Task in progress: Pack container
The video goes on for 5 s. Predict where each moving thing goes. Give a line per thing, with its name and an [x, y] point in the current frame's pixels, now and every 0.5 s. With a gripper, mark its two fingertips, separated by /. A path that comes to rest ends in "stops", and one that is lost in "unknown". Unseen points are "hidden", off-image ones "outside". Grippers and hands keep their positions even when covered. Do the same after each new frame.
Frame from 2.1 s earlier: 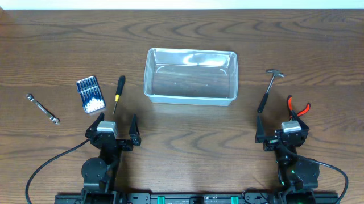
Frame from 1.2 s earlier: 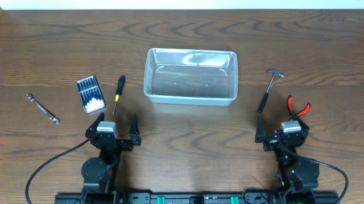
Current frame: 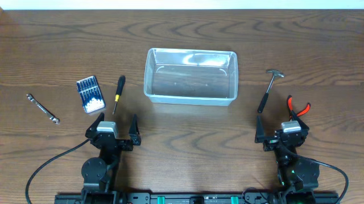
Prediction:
robot's left gripper: [105, 114]/[134, 116] [100, 113]/[129, 111] [88, 94]/[122, 89] [83, 103]/[117, 97] [58, 107]/[93, 95] stops
robot's right gripper: [258, 116]/[290, 111] [255, 116]/[284, 111] [263, 103]/[295, 100] [265, 79]/[298, 81] [278, 61]/[307, 69] [270, 69]/[296, 75] [268, 70]/[293, 76] [265, 79]/[289, 84] [264, 76]/[288, 81] [266, 79]/[286, 83] [273, 81]/[275, 82]

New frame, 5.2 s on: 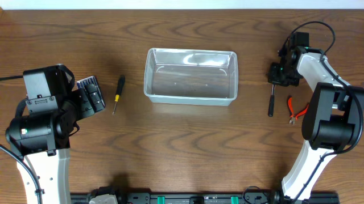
small claw hammer with black handle: [272, 94] [272, 94] [276, 78] [220, 72] [207, 84] [206, 94] [206, 97] stops
robot's right gripper: [274, 82]/[274, 82] [274, 82]/[274, 82] [276, 61]/[276, 61] [199, 59]/[200, 59] [194, 85]/[194, 85] [192, 97]/[194, 84] [184, 79]/[194, 57] [298, 48]/[334, 59] [279, 84]/[307, 89] [272, 98]/[298, 104] [271, 102]/[296, 108]

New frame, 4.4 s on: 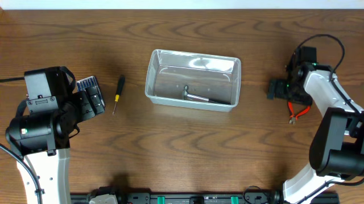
red-handled pliers: [297, 110] [297, 110] [294, 111] [291, 112] [290, 113] [263, 90] [222, 55] [214, 59] [216, 73] [217, 87] [217, 90]
robot's left gripper: [59, 111]/[94, 98] [59, 111]/[94, 98] [59, 111]/[94, 98] [59, 111]/[94, 98] [59, 111]/[94, 99] [59, 111]/[94, 99] [59, 111]/[94, 99] [60, 113]/[94, 101] [60, 115]/[95, 103] [61, 118]/[96, 106] [71, 78]/[105, 75]
robot's right gripper: [271, 97]/[298, 102] [271, 103]/[297, 109] [276, 103]/[291, 107] [280, 104]/[285, 105] [282, 104]/[283, 105] [285, 93]/[286, 93] [219, 44]/[220, 43] [203, 86]/[203, 86] [209, 90]/[215, 76] [194, 65]/[206, 40] [292, 22]/[329, 19]

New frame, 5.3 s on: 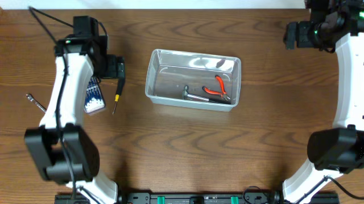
robot's left gripper: [93, 74]/[121, 74] [104, 90]/[129, 91] [106, 88]/[129, 92] [107, 88]/[130, 93] [111, 89]/[127, 92] [116, 91]/[122, 91] [118, 91]/[120, 91] [108, 79]/[110, 79] [181, 57]/[182, 59] [193, 84]/[193, 86] [188, 81]/[191, 97]
robot's right gripper: [284, 40]/[315, 39] [280, 44]/[309, 43] [280, 44]/[309, 44] [279, 45]/[309, 45] stops

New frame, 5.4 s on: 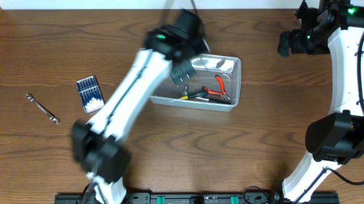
robot's left gripper: [165, 44]/[180, 70] [33, 60]/[66, 46] [52, 81]/[79, 66] [57, 80]/[84, 66] [81, 89]/[105, 77] [78, 95]/[102, 83] [77, 92]/[101, 81] [85, 106]/[108, 95] [83, 105]/[106, 95] [82, 104]/[106, 94] [86, 103]/[102, 97]

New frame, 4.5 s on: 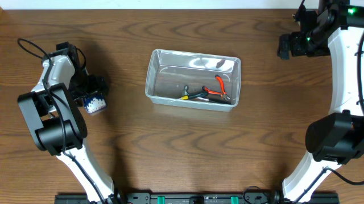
blue precision screwdriver case: [92, 95] [92, 96] [92, 98] [103, 60] [140, 65] [183, 83] [188, 84] [184, 81] stops
robot's left gripper: [82, 104]/[106, 94] [86, 103]/[102, 97] [87, 106]/[102, 99] [86, 59]/[106, 56] [187, 63]/[196, 80] [186, 80]/[193, 94] [175, 74]/[186, 95] [150, 58]/[171, 81] [127, 69]/[152, 87] [114, 73]/[142, 86] [40, 95]/[70, 79]

